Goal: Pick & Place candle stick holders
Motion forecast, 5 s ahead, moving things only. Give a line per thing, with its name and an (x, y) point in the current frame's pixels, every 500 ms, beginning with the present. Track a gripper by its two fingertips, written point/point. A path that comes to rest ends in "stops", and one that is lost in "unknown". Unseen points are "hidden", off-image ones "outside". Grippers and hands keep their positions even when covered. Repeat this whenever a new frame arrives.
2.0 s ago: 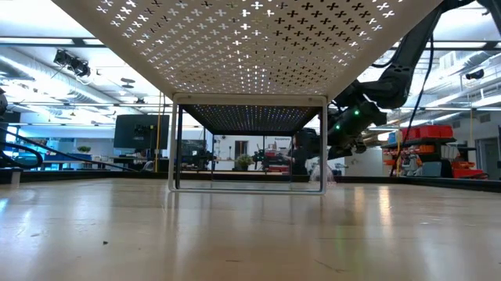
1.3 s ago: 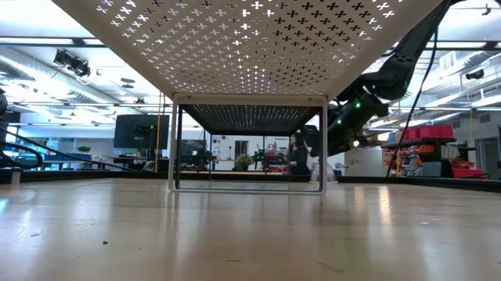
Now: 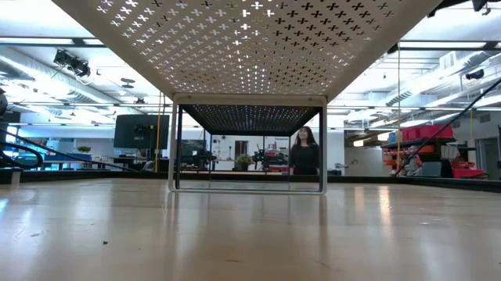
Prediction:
robot's left gripper: (207, 26)/(210, 9) (213, 9)/outside outside outside outside outside outside outside outside (230, 29)/(233, 24) (235, 65)/(239, 61)
robot's right gripper: (342, 19)/(344, 32) outside outside outside outside outside outside outside outside outside outside

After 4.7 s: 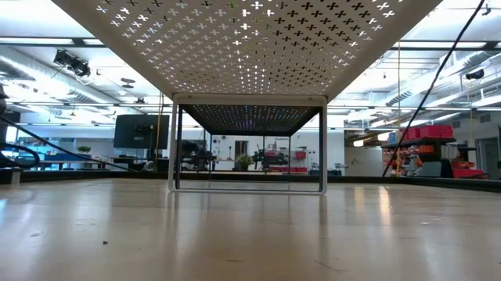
robot's left gripper: (232, 50)/(236, 46) (237, 72)/(240, 68) (240, 91)/(244, 88) (245, 103)/(248, 100) (242, 108)/(245, 104) (242, 109)/(244, 106) (243, 109)/(247, 102) (242, 109)/(245, 104) (240, 110)/(244, 105) (239, 103)/(243, 97) (239, 105)/(243, 99)

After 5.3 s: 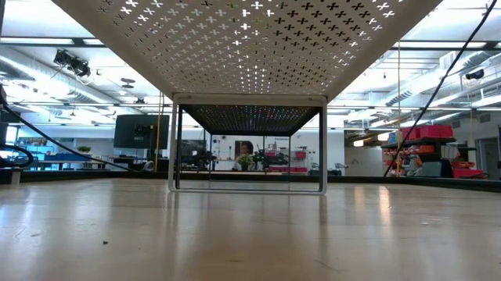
robot's left gripper: (238, 106)/(243, 101) (237, 108)/(244, 100) (237, 97)/(244, 88) (224, 54)/(229, 42) (195, 43)/(194, 26) (161, 70)/(149, 54) (148, 93)/(134, 82) (153, 96)/(147, 88) (152, 88)/(146, 79) (143, 53)/(136, 37) (143, 52)/(139, 36)
robot's right gripper: outside outside outside outside outside outside/(370, 0) (379, 51)/(376, 58) (377, 53)/(374, 61) (380, 49)/(377, 57) (401, 16)/(396, 26) (408, 8)/(404, 19)

